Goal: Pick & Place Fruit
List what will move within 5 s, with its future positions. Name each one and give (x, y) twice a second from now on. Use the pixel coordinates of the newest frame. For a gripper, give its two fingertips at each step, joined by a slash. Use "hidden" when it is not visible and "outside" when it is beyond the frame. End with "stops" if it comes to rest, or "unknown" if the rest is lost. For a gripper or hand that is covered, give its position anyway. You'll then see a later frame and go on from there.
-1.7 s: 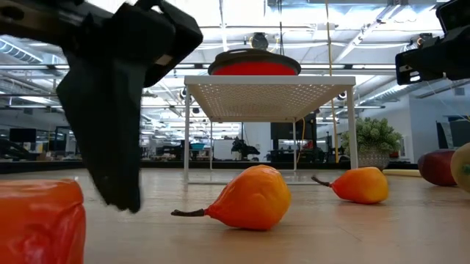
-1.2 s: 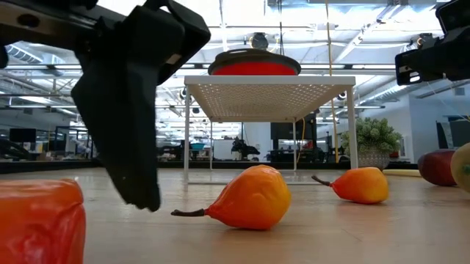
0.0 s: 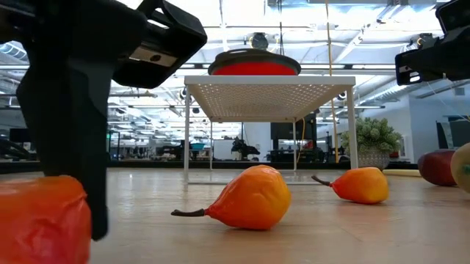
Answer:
orange-red pear: (34, 227) (104, 163) (173, 99) (195, 96) hidden hidden hidden hidden hidden hidden (260, 16)
robot's left gripper: (72, 238)/outside (123, 99)/(94, 103) (179, 87)/(175, 86) (190, 110)/(201, 104) (252, 66)/(264, 50) outside outside outside outside outside (262, 13)/(265, 17)

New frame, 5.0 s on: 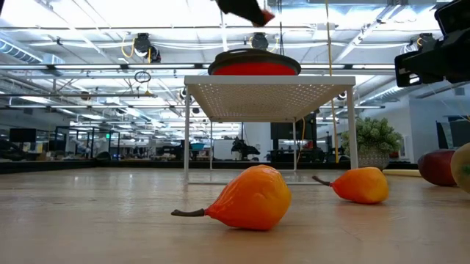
robot's left gripper: (262, 13)/(265, 17) (250, 40)/(253, 40) (233, 69)/(237, 66) (238, 68)/(243, 65) (239, 80)/(244, 78) (239, 80)/(244, 78) (240, 80)/(244, 78) (238, 81)/(243, 80) (239, 70)/(249, 66) (234, 41)/(241, 35) (238, 34)/(238, 34)

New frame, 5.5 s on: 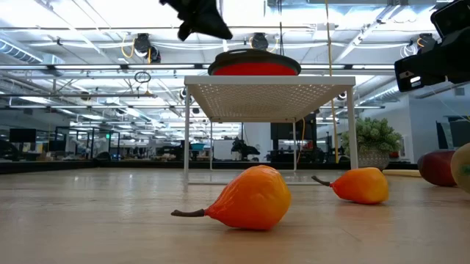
robot's left gripper: (234, 36)/(234, 36) (195, 40)/(195, 39) (164, 52)/(164, 52) (152, 71)/(152, 71) (150, 65)/(150, 65) (146, 62)/(146, 61) stops
robot's right gripper: (405, 58)/(405, 58) (404, 60)/(404, 60) (396, 69)/(396, 69) (400, 83)/(400, 83) (426, 99)/(426, 99) (460, 117)/(460, 117) (463, 121)/(462, 121) (450, 118)/(446, 127) (442, 117)/(438, 129) (445, 115)/(444, 130) (442, 111)/(447, 133)

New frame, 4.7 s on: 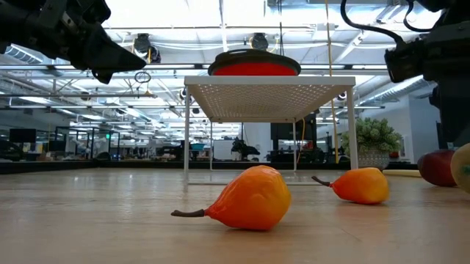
dark red fruit: (442, 168) (442, 168) (442, 168) (442, 168) (442, 168) (442, 168) (443, 168) (445, 167) (446, 167) (445, 133) (417, 45)
robot's left gripper: (146, 62)/(145, 61) (145, 61)/(145, 60) (124, 45)/(123, 44) (124, 41)/(122, 40) (118, 43)/(117, 42) (108, 59)/(106, 59) (106, 65)/(105, 64) stops
robot's right gripper: (442, 113)/(446, 131) (443, 111)/(447, 133) (439, 111)/(450, 133) (432, 106)/(445, 131) (431, 106)/(444, 131) (421, 126)/(439, 147) (423, 152)/(443, 170) (425, 160)/(443, 175) (429, 161)/(442, 172) (426, 118)/(433, 138) (407, 17)/(395, 52)

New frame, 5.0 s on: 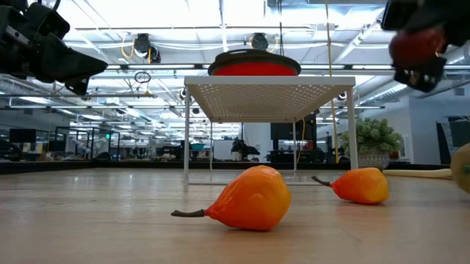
dark red fruit: (417, 45) (413, 28) (405, 11) hidden hidden hidden hidden hidden hidden hidden hidden
robot's right gripper: (407, 17)/(395, 52) outside/(388, 28) outside outside outside outside outside outside (278, 6)/(284, 20) (255, 36)/(261, 45) (259, 60)/(265, 66)

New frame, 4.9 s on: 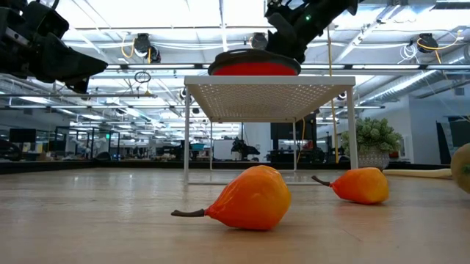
robot's right gripper: (259, 59)/(265, 66) (260, 61)/(266, 67) (263, 49)/(268, 56) (300, 16)/(300, 22) outside outside outside outside outside outside outside

